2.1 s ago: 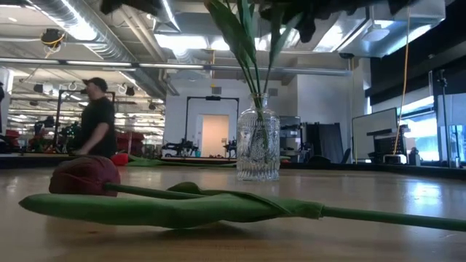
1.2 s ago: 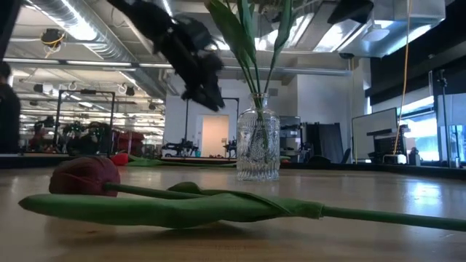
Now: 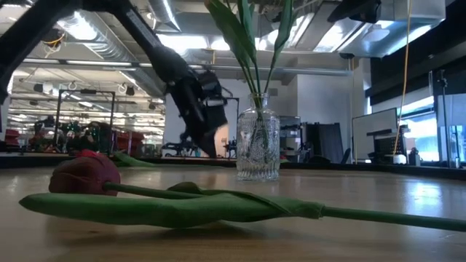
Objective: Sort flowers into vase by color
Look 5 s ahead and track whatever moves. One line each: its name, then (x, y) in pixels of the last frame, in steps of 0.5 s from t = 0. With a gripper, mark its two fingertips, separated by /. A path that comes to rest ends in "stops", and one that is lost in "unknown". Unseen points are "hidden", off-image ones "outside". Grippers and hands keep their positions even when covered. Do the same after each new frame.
bright red tulip: (133, 161) (134, 163) (134, 163) (134, 163) (134, 163) (113, 162) (84, 149) (82, 155) (81, 160) (79, 165) (72, 165)
robot's left gripper: (216, 157)/(216, 157) (205, 79)/(205, 79) (207, 104)/(210, 101) (200, 164)/(203, 163) (194, 171)/(197, 171) (186, 160)/(186, 160) (186, 138)/(187, 137) (207, 136)/(209, 134) (193, 166)/(194, 166) (178, 180)/(179, 181) (177, 169)/(177, 169)
robot's right gripper: outside/(324, 17) outside outside outside outside outside outside outside outside stops

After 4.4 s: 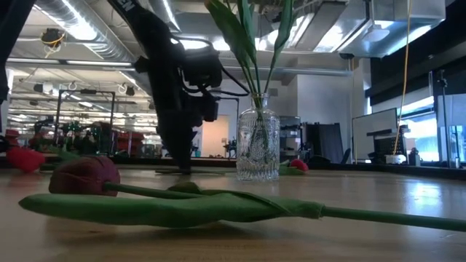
bright red tulip: (80, 164) (74, 165) (67, 166) stops
robot's left gripper: (181, 176)/(182, 177) (179, 177)/(179, 177) (188, 115)/(188, 115) (202, 20)/(202, 20) outside outside outside outside outside outside outside
robot's right gripper: outside outside outside/(352, 9) outside/(308, 0) outside outside outside outside outside outside outside

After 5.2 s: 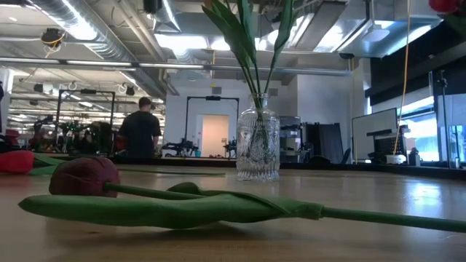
bright red tulip: (67, 166) (67, 166) (67, 166) (66, 164) (59, 156) (112, 98) (182, 16) hidden hidden (228, 8) (237, 8)
robot's left gripper: outside (116, 78)/(123, 71) (71, 132)/(74, 132) (58, 162)/(62, 163) (25, 170)/(26, 172) (116, 100)/(117, 101) (191, 6)/(191, 6) outside outside outside (252, 8)/(252, 9)
robot's right gripper: outside outside outside outside outside outside outside outside outside outside outside/(243, 3)

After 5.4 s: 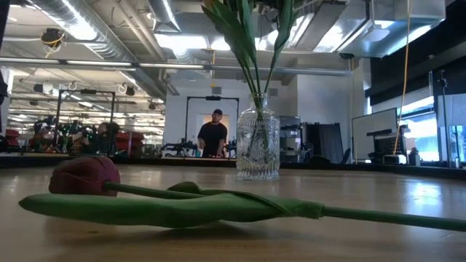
bright red tulip: (237, 6) hidden hidden hidden hidden hidden hidden hidden (450, 17) stops
robot's left gripper: outside/(255, 4) (233, 1)/(238, 7) outside outside outside outside outside outside outside outside outside

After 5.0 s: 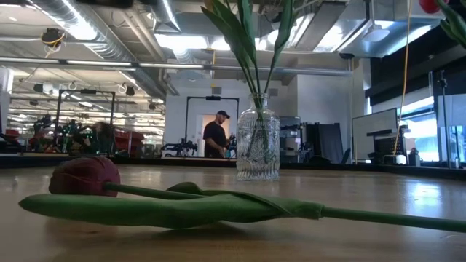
dark red tulip: (191, 202) (188, 205) (178, 193) (140, 124) (102, 39) hidden hidden hidden hidden hidden hidden
robot's left gripper: outside (221, 94)/(243, 42) (157, 196)/(127, 197) (120, 190)/(118, 193) (120, 56)/(120, 56) outside outside outside outside outside outside
robot's right gripper: outside outside outside/(444, 3) outside outside outside outside outside outside outside outside

